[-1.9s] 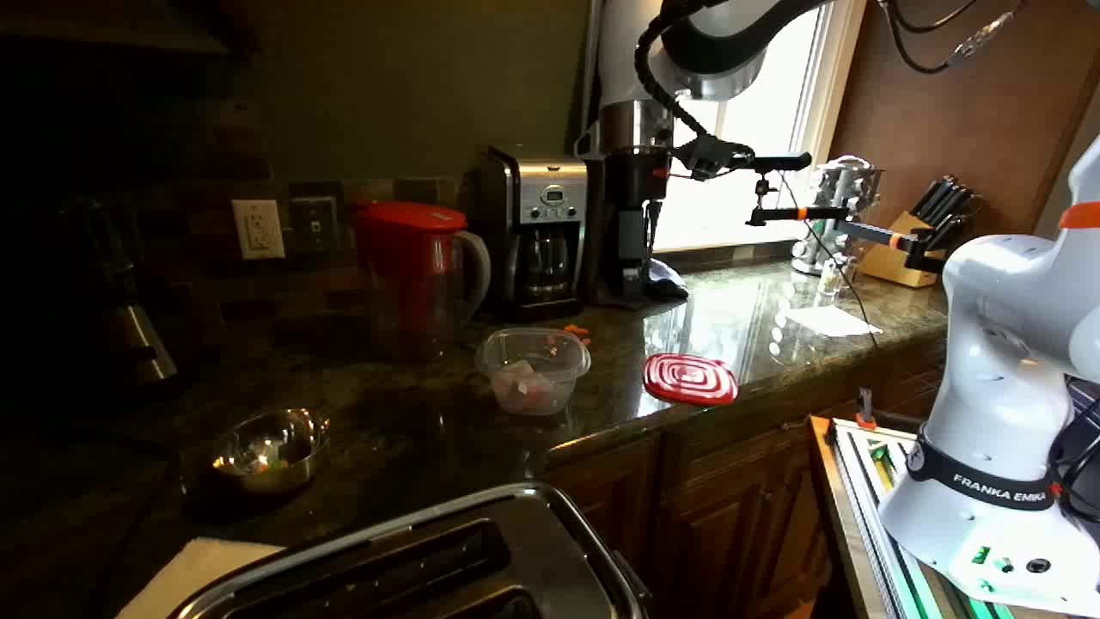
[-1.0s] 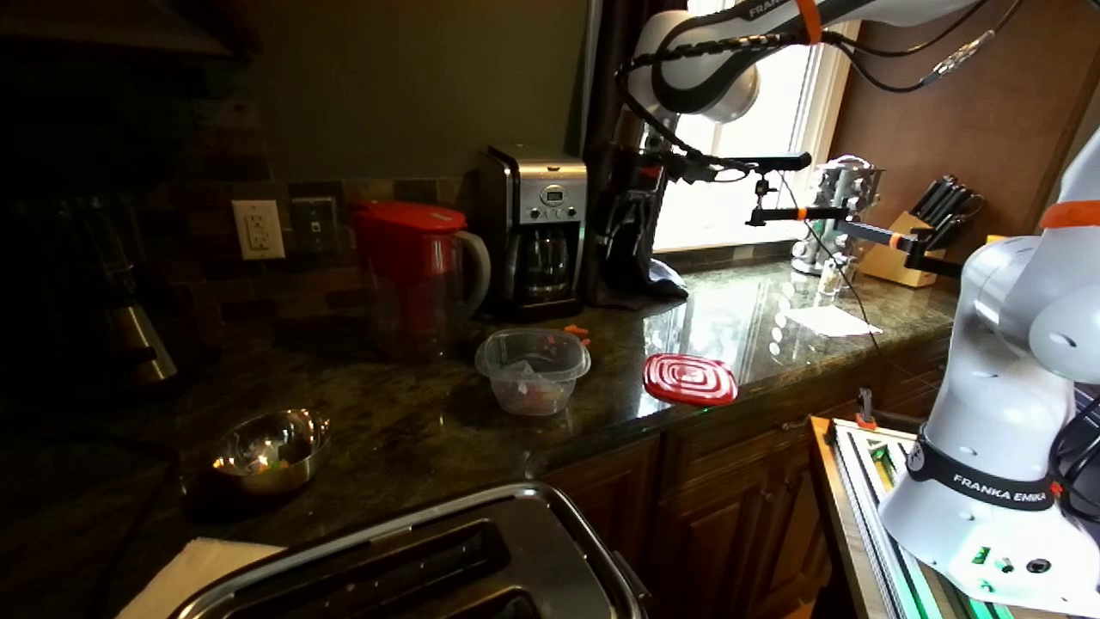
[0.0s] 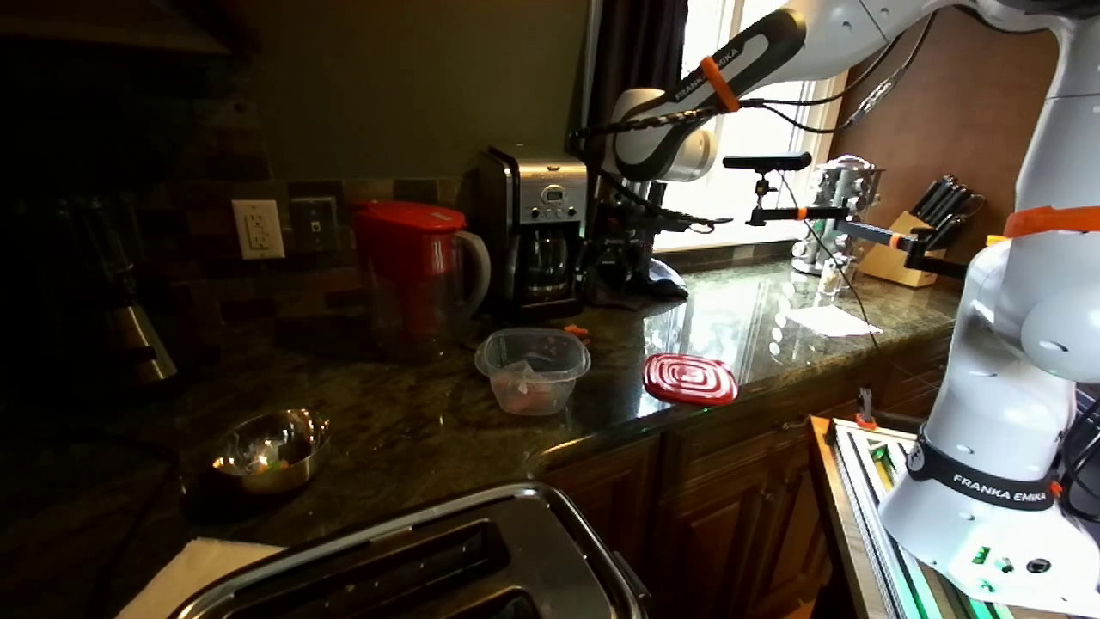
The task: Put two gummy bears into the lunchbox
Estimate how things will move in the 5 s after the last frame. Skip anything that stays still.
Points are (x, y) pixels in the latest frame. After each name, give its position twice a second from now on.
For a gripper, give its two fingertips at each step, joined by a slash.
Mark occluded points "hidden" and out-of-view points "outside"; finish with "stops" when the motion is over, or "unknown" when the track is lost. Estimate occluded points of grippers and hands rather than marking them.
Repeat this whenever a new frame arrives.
gripper: (617, 292)/(581, 294) (598, 306)/(560, 310) (588, 329)/(551, 336) (590, 327)/(550, 331) (592, 331)/(550, 334) (585, 333)/(544, 336) (585, 336)/(544, 338) (591, 336)/(550, 339) (593, 337)/(552, 339) (595, 339)/(554, 341) (583, 343)/(553, 342)

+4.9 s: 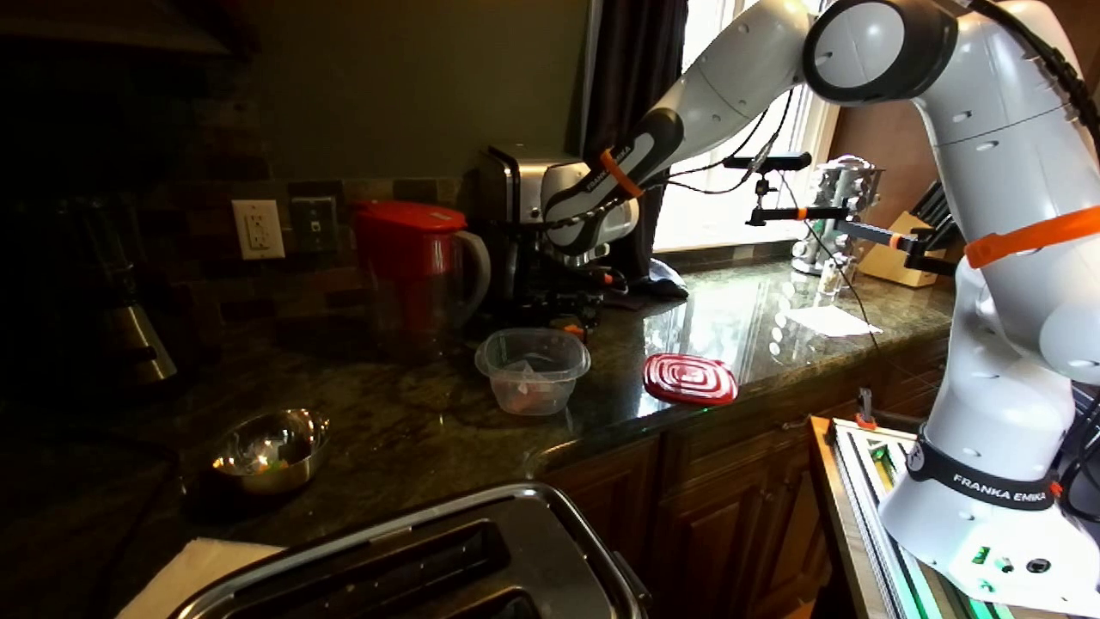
dark gummy bear: (559, 328) (559, 328) (560, 327) (556, 322) (562, 307) (561, 309) (550, 329) (543, 330) (542, 339) stops
gripper: (586, 343)/(553, 342) (571, 343)/(561, 342) (565, 336)/(561, 336) (560, 329)/(557, 329) (553, 307)/(550, 308) (557, 312)/(554, 313) (560, 329)/(551, 336) (564, 319)/(544, 335) (566, 329)/(546, 345) stops

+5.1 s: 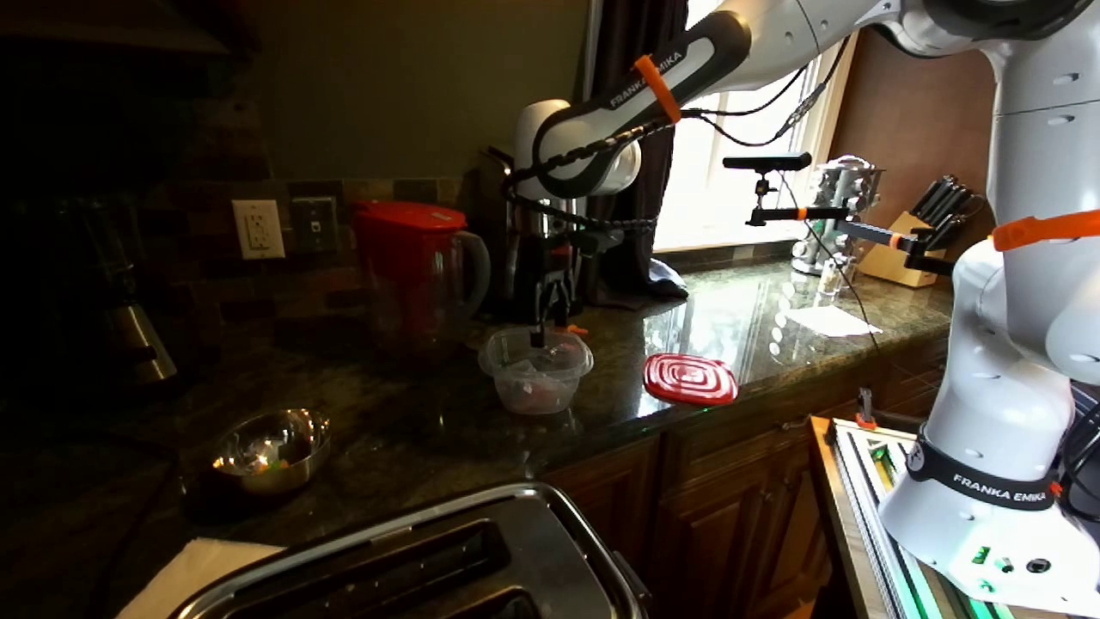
dark gummy bear: (541, 342) (543, 379) (543, 389) stops
gripper: (561, 330)/(541, 346) (564, 327)/(542, 343) (566, 330)/(545, 348) (566, 331)/(545, 349) (561, 322)/(541, 341) (564, 305)/(539, 320) (581, 302)/(556, 310) (570, 326)/(544, 338) (571, 326)/(545, 338) (582, 333)/(556, 346) (581, 338)/(556, 354)

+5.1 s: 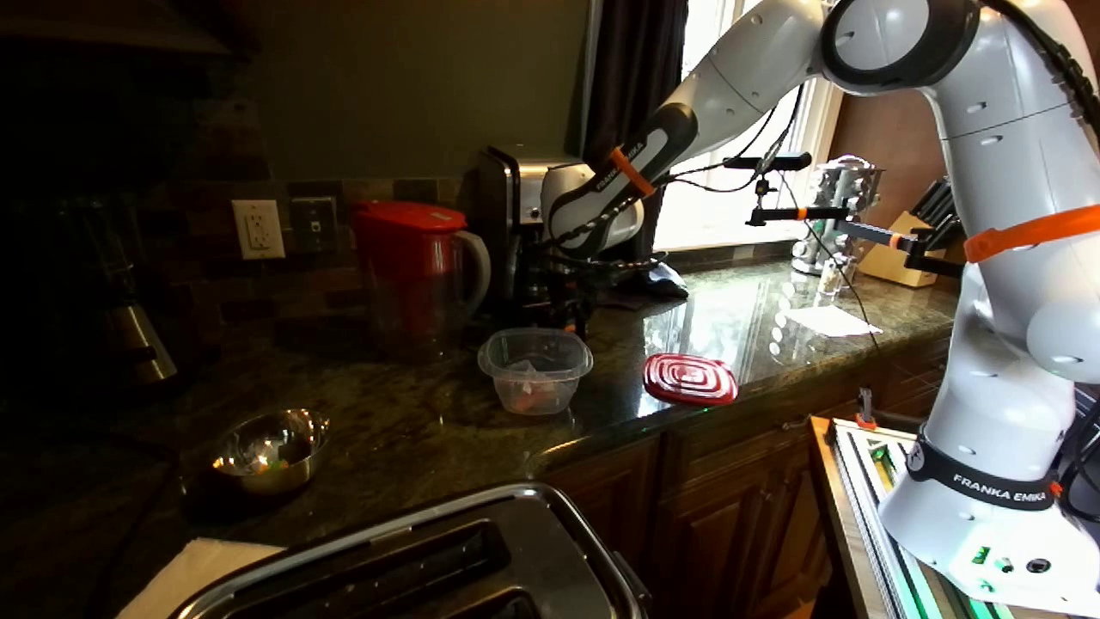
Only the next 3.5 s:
red gummy bear: (571, 328) hidden hidden (565, 316) (556, 321) (548, 334) (548, 356) (552, 373)
gripper: (580, 340)/(556, 355) (570, 346)/(559, 353) (572, 343)/(566, 346) (560, 309)/(555, 312) (551, 314)/(547, 318) (552, 330)/(546, 341) (552, 318)/(538, 343) (555, 310)/(539, 334)

